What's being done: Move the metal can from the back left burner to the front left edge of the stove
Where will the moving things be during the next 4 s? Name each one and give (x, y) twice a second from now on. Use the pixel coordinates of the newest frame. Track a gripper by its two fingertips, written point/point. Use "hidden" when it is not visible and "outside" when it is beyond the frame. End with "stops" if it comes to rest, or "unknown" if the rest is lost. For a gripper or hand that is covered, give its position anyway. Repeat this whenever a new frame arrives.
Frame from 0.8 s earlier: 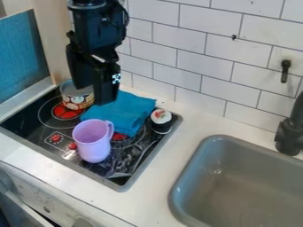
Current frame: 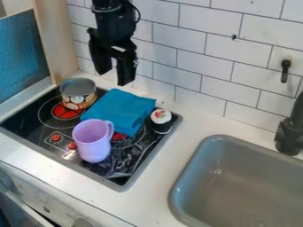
metal can: (79, 94) (79, 94) (79, 94) (79, 94) (79, 94) (48, 110) (26, 124) stops
black robot gripper: (104, 73)/(125, 85) (103, 70)/(124, 78) (84, 67)/(106, 73) (83, 71)/(104, 77) (78, 80)/(99, 86) (50, 99)/(72, 106) (26, 103)/(49, 112) (22, 95)/(48, 106) (19, 87)/(46, 101)

